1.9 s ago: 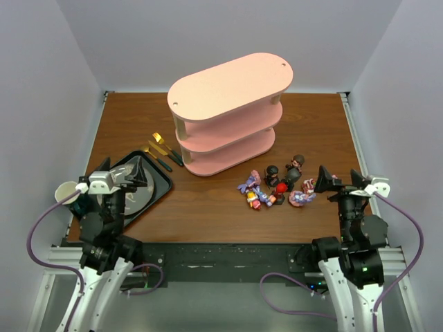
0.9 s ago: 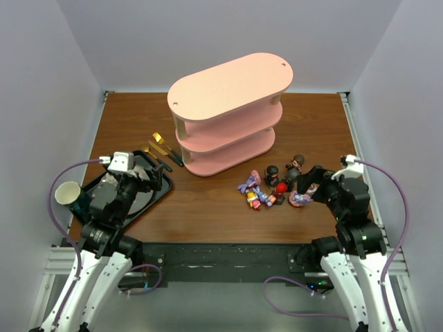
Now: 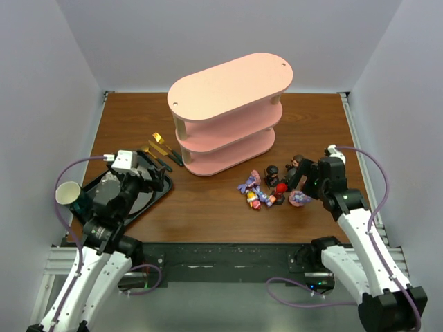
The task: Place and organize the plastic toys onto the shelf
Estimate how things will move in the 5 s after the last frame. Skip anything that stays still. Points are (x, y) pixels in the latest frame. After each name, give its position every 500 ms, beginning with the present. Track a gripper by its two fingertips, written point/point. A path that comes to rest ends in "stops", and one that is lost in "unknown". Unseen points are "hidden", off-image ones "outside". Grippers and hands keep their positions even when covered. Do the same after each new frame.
red Spider-Man figurine: (280, 193) (280, 193) hidden hidden hidden hidden hidden (255, 116) (232, 103) (204, 91) (200, 92)
robot's right gripper: (291, 180)/(314, 190) (274, 185)/(299, 196) (274, 186)/(290, 197) (273, 184)/(287, 194) (276, 185)/(286, 193) (281, 187)/(288, 192) (288, 180)/(296, 183) (270, 128)/(281, 126) (227, 93)/(237, 87) (203, 90)/(212, 83) (198, 91)/(207, 85)

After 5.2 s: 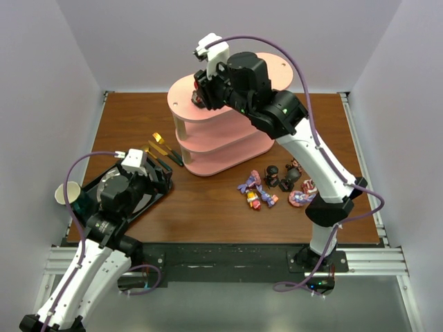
robot's right gripper: (199, 90)/(207, 83) (197, 91)/(205, 84) (193, 92)/(206, 83) (189, 96)/(210, 81) (242, 122)/(272, 112) (268, 167)/(293, 163) (264, 171)/(283, 167) (262, 174)/(279, 170) (255, 178)/(269, 175) (260, 177)/(276, 175) (261, 178)/(277, 176)

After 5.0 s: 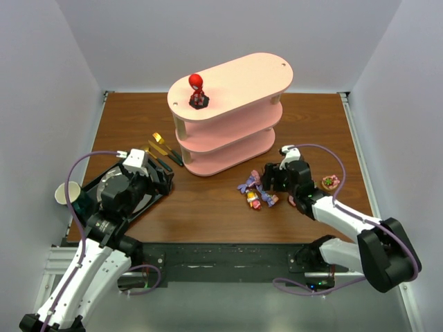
black-haired wizard figurine: (272, 176) (272, 176) (271, 175) (271, 173) (274, 163) (275, 131) (260, 102) (238, 88) (230, 85) (225, 84) (222, 82)
robot's right gripper: (261, 178)/(277, 176) (262, 174)/(277, 171) (263, 171)/(276, 170) (264, 170)/(273, 168) (268, 161)/(277, 159) (275, 126)/(286, 124) (257, 95)/(268, 92) (233, 83)/(245, 79) (224, 77)/(236, 75) (218, 77)/(231, 74) (215, 77)/(227, 75)

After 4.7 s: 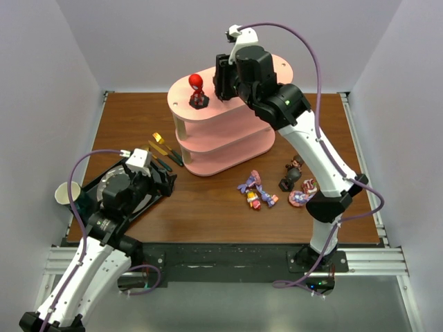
robot's right gripper: (216, 79)/(229, 77) (214, 78)/(226, 76) (212, 77)/(227, 75) (211, 75)/(231, 73) (240, 96)/(265, 94) (275, 159)/(298, 163) (281, 173)/(299, 185) (282, 170)/(296, 183) (286, 168)/(298, 181) stops

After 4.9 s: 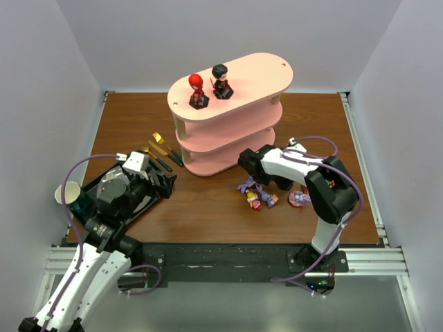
black Batman figurine: (290, 180) (290, 180) hidden hidden hidden (260, 83) (245, 72) stops
robot's right gripper: (286, 167)/(296, 178) (287, 170)/(295, 177) (280, 165)/(290, 171) (268, 152)/(281, 153) (270, 113)/(285, 108) (256, 81)/(269, 74) (240, 68)/(253, 61) (240, 71)/(252, 64) (235, 74)/(256, 61) (245, 86)/(272, 72) (283, 122)/(312, 121)

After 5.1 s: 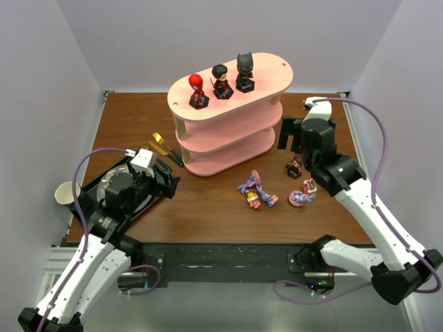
brown-haired figurine in black: (296, 167) hidden hidden hidden hidden hidden (291, 129) (279, 96) (270, 74) (267, 70) (267, 68)
robot's right gripper: (284, 133)/(313, 134) (289, 165)/(310, 172) (287, 162)/(302, 168) (293, 161)/(305, 168) (296, 162)/(302, 165) (295, 157)/(301, 159) (294, 128)/(302, 128) (289, 87)/(298, 84) (268, 76)/(276, 72) (267, 68)/(275, 65) (266, 68)/(274, 64)

